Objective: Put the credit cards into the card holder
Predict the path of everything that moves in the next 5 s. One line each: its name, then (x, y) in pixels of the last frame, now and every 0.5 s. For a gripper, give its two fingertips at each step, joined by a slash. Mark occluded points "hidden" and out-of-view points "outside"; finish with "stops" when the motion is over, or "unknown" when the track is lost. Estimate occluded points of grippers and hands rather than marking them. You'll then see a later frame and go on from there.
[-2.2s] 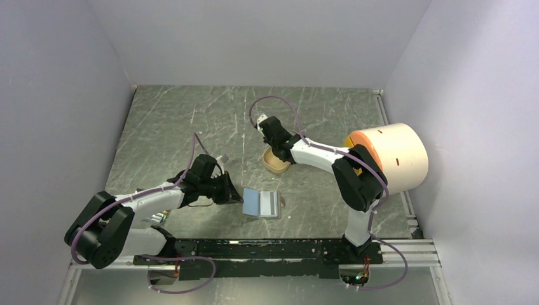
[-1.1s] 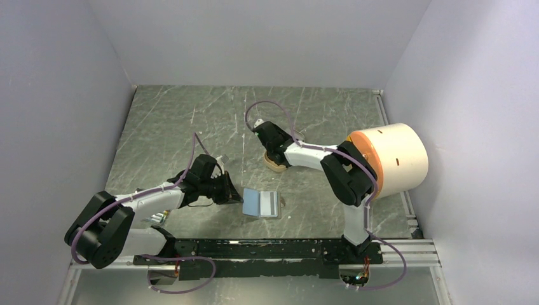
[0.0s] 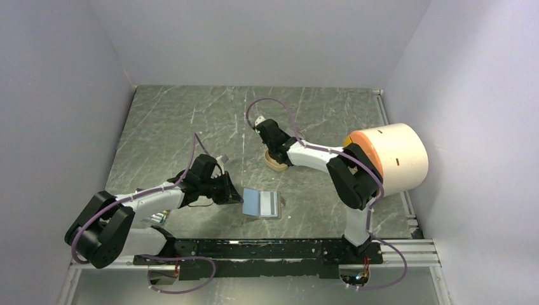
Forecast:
silver credit card: hidden hidden hidden hidden (272, 171) (264, 198) (264, 202) stops
robot's right gripper: (288, 140)/(290, 138) (288, 140)/(290, 138) (285, 140)/(285, 140) (279, 144)/(279, 144) (268, 166)/(268, 166) (263, 186)/(263, 186) (265, 191)/(265, 191) (265, 192)/(265, 192) (265, 194)/(265, 194) (264, 198)/(264, 198) (261, 199)/(262, 199)

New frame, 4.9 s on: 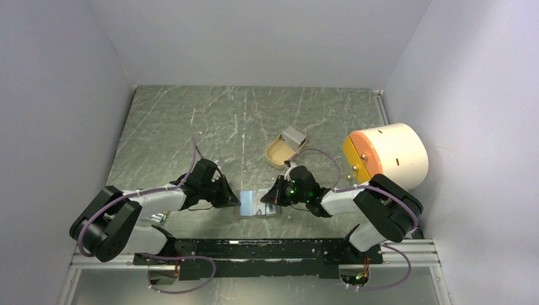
robot's right gripper: (262, 200)/(262, 200) (260, 197)/(265, 198) (256, 199)/(262, 200) (255, 200)/(262, 202) (255, 198)/(265, 195) (261, 211)/(266, 196) (264, 217)/(263, 201) (262, 217)/(261, 201) (261, 215)/(260, 200) (258, 213)/(258, 200) (256, 213)/(257, 198)

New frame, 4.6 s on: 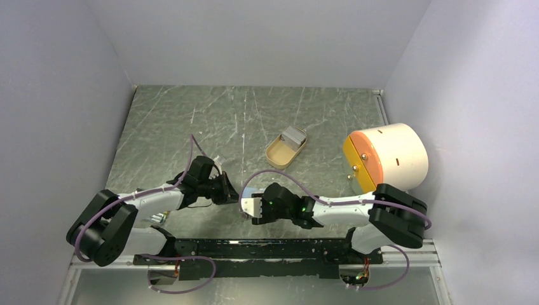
robot's right gripper: (257, 212)/(258, 200) (255, 213)/(257, 198) (246, 213)/(254, 199) (249, 209)/(263, 207) (249, 207)/(263, 206) (248, 205)/(262, 205) (248, 204)/(261, 203) (250, 198)/(264, 198) (245, 199)/(258, 199) stops

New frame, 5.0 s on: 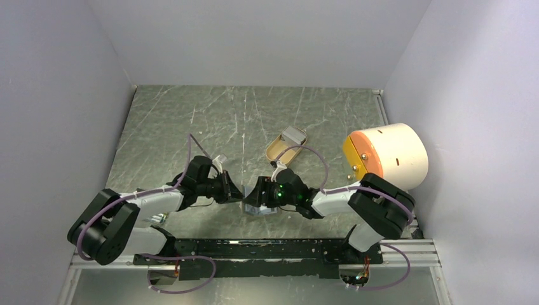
robot's right gripper: (244, 201)/(256, 201) (244, 201)/(255, 201) (244, 201)/(254, 201) (245, 201)/(255, 201) (247, 200)/(258, 201) (249, 199)/(261, 199) (248, 199)/(259, 200) (251, 199)/(259, 200) (251, 198)/(259, 200) (256, 199)/(261, 199) (257, 200)/(260, 200)

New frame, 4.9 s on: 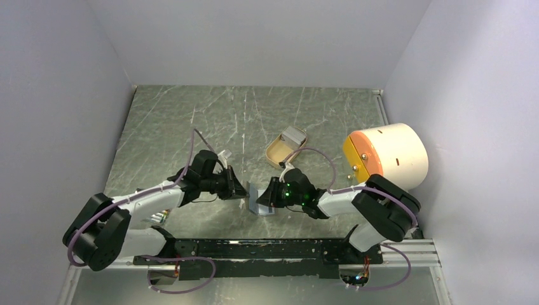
robot's right gripper: (257, 200)/(261, 201) (256, 199)/(260, 199) (256, 198)/(261, 199) (262, 194)/(270, 195) (264, 190)/(273, 191) (268, 165)/(279, 165) (274, 148)/(287, 147) (277, 141)/(288, 137) (271, 176)/(277, 173) (252, 197)/(256, 196) (248, 194)/(252, 193)

